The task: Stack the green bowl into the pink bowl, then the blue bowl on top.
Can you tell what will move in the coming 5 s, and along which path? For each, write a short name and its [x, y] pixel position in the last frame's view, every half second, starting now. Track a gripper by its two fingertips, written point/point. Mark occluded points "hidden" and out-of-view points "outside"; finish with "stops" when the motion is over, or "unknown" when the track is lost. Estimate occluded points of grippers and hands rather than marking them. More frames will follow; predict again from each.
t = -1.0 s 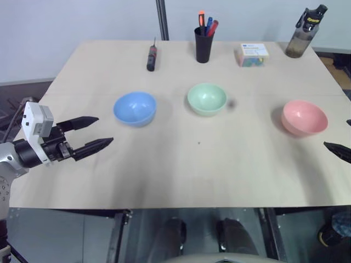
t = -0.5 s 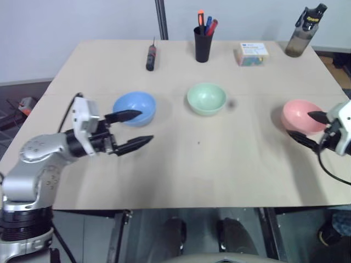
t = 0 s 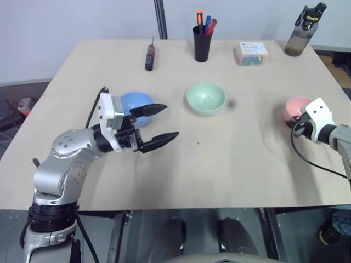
pink bowl: [305, 115] [240, 127] [213, 131] stops
green bowl: [207, 99] [207, 99] [207, 99] [207, 99] [210, 96] [208, 87] [209, 81] [216, 125] [212, 126] stops
left gripper: [167, 106]/[179, 133] [151, 98]/[169, 119] [150, 91]/[167, 112] [162, 85]/[172, 110] [199, 86]/[196, 107] [199, 97]/[197, 104] [197, 102]/[197, 106] [208, 124]/[202, 135] [185, 105]/[182, 125] [146, 102]/[151, 117] [140, 110]/[145, 122]
right gripper: [293, 117]/[286, 123] [232, 136]/[227, 142] [214, 135]/[209, 148] [244, 107]/[231, 130] [276, 95]/[254, 122] [282, 97]/[258, 123] [282, 114]/[262, 142] [298, 127]/[277, 156] [278, 123]/[263, 152] [271, 122]/[257, 151] [266, 122]/[252, 152]

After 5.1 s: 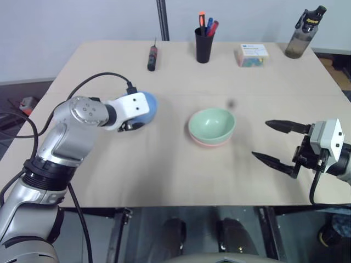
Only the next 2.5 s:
blue bowl: [135, 108] [133, 105] [141, 101] [187, 100] [214, 120] [213, 121]
left gripper: [141, 112]/[145, 123] [141, 115]/[144, 123] [148, 116]/[150, 120] [186, 116]/[187, 122] [209, 118]/[206, 136] [176, 106]/[184, 131]
right gripper: [265, 122]/[251, 152] [249, 111]/[237, 141] [248, 109]/[235, 138] [265, 119]/[250, 147] [283, 125]/[263, 150] [282, 121]/[264, 142]

